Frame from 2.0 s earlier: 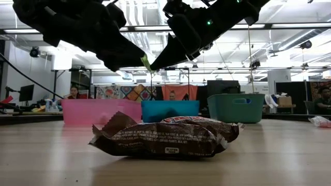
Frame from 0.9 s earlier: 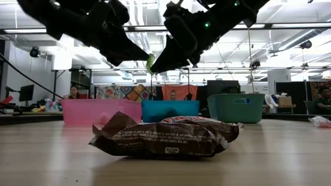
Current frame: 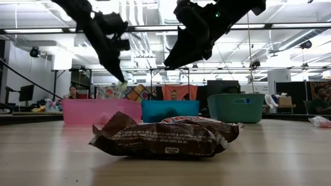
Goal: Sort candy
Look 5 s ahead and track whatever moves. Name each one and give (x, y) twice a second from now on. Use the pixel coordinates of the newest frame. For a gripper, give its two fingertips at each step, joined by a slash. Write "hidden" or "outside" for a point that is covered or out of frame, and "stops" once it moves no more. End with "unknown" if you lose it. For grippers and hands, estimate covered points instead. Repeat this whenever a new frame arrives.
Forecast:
red wrapped candy: (321, 122) (321, 122) (321, 122) (321, 122) (321, 122) (321, 122) (321, 122) (321, 122) (310, 122) (303, 117) (237, 83)
robot's left gripper: (122, 81)/(122, 81) (123, 104)/(123, 104) (123, 101)/(124, 101) (126, 79)/(128, 78) (130, 54)/(130, 51) (128, 51)/(128, 47) (127, 53)/(127, 49) (128, 51)/(129, 47) (129, 51)/(129, 47) (135, 60)/(136, 57) (154, 56)/(154, 51)
robot's right gripper: (167, 65)/(172, 68) (170, 68)/(175, 71) (172, 71)/(177, 73) (182, 79)/(187, 81) (208, 87)/(211, 90) (277, 100)/(277, 98) outside (324, 123)/outside (309, 126)/(315, 125) (302, 119)/(302, 119) (238, 85)/(238, 85)

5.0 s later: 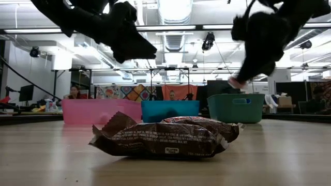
red wrapped candy: (237, 83) (225, 80) (212, 77) (209, 75) (207, 73) (200, 69) (163, 69) (111, 78) (107, 95) hidden hidden
robot's left gripper: (154, 56)/(154, 51) (174, 57)/(174, 50) (184, 63)/(185, 54) (206, 67)/(209, 57) (208, 64)/(208, 63) (206, 54)/(206, 54) (169, 63)/(169, 63) (114, 74)/(114, 74) (108, 93)/(108, 93) (109, 96)/(110, 98) (110, 95)/(113, 96)
robot's right gripper: (238, 85)/(238, 85) (212, 79)/(212, 79) (209, 78)/(209, 78) (206, 75)/(206, 75) (206, 75)/(206, 75) (205, 69)/(205, 69) (206, 58)/(207, 59) (205, 57)/(207, 59) (205, 57)/(207, 60) (206, 58)/(208, 62) (207, 58)/(210, 63)

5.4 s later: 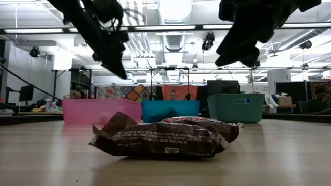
brown Snickers bar: (199, 129) (199, 129) (199, 129) (197, 129) (190, 122) (188, 110) (205, 99) (221, 89) hidden hidden hidden
robot's left gripper: (122, 78)/(125, 79) (131, 55)/(131, 53) (133, 43)/(132, 38) (135, 39)/(134, 33) (136, 36)/(136, 31) (136, 36)/(136, 30) (137, 35)/(136, 30) (137, 35)/(136, 30) (138, 36)/(138, 32) (136, 38)/(137, 34) (98, 45)/(99, 35)
robot's right gripper: (217, 54)/(217, 64) (232, 72)/(224, 78) (209, 98)/(199, 99) (207, 129)/(196, 126) (205, 131)/(202, 131) (198, 88)/(195, 89) (195, 65)/(195, 65) (224, 83)/(225, 83) (233, 96)/(233, 95) (233, 95)/(235, 93) (225, 82)/(227, 84)

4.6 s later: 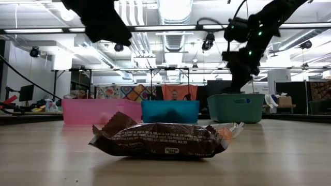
brown Snickers bar: hidden hidden hidden hidden hidden hidden hidden (35, 17) (121, 28) (175, 43) (185, 44)
robot's left gripper: (130, 43)/(131, 37) (94, 43)/(95, 32) (65, 31)/(67, 15) outside/(1, 36) outside outside outside (13, 42)/(13, 42) outside (178, 35)/(178, 35) (182, 36)/(182, 36)
robot's right gripper: (232, 92)/(234, 91) (225, 80)/(227, 83) (229, 71)/(229, 73) (223, 65)/(223, 67) (229, 59)/(228, 62) (233, 50)/(232, 54) (230, 50)/(229, 54) (228, 52)/(226, 55) (221, 47)/(219, 51) (219, 33)/(215, 42) (194, 38)/(198, 45)

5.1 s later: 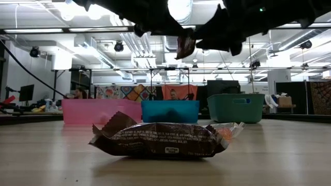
brown Snickers bar: (186, 43) (187, 39) (194, 49) hidden hidden hidden hidden hidden hidden hidden hidden
robot's left gripper: (183, 33)/(183, 33) (186, 27)/(186, 27) (180, 30)/(183, 29) (155, 43)/(157, 42) (125, 66)/(123, 63) (126, 67)/(124, 64) (135, 55)/(128, 50) (151, 81)/(142, 79) (166, 120)/(154, 120) (171, 133)/(162, 135) (159, 132)/(158, 132)
robot's right gripper: (192, 39)/(196, 47) (185, 40)/(187, 43) (188, 45)/(188, 45) (216, 72)/(216, 72) (235, 83)/(235, 83) (234, 84)/(236, 82) (225, 72)/(228, 71) (229, 59)/(229, 62) (248, 49)/(244, 56) (260, 41)/(255, 50) (261, 41)/(256, 49)

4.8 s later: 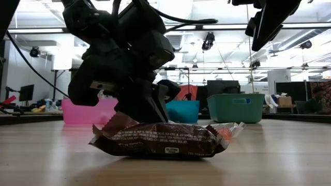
orange candy in clear wrapper: (168, 130) (141, 103) (127, 80) (110, 98) hidden hidden hidden hidden hidden hidden hidden
robot's left gripper: (166, 135)/(166, 135) (140, 105)/(140, 105) (124, 80)/(124, 80) (110, 96)/(110, 96) (111, 101)/(111, 101) (110, 100)/(111, 101) (131, 74)/(132, 73) (139, 50)/(138, 48) (134, 57)/(135, 55) stops
robot's right gripper: (261, 41)/(256, 49) (256, 45)/(252, 52) (253, 48)/(249, 54) (251, 48)/(248, 54) (251, 48)/(248, 54) (250, 48)/(249, 54) (278, 53)/(279, 60) (323, 63)/(325, 68) outside outside outside

